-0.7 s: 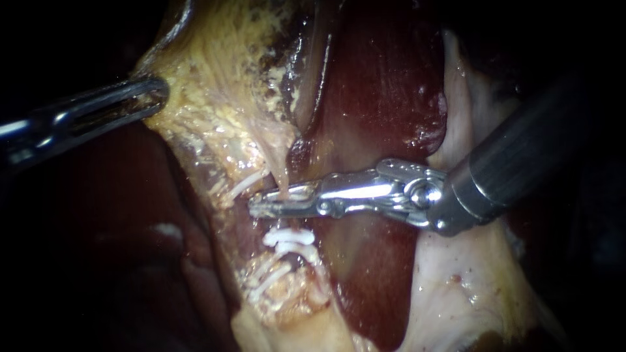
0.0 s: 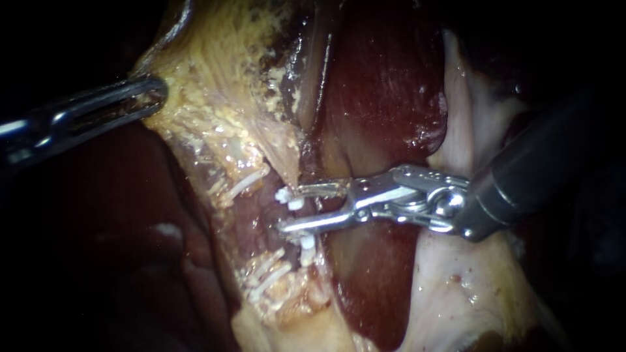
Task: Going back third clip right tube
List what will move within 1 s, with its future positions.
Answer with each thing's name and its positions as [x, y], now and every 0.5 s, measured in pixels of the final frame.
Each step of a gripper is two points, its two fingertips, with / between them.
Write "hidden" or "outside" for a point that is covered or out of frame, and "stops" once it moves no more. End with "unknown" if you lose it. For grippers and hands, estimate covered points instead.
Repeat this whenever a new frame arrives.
right gripper: [294, 190]/[278, 227] [333, 186]/[336, 238] [364, 172]/[371, 235]

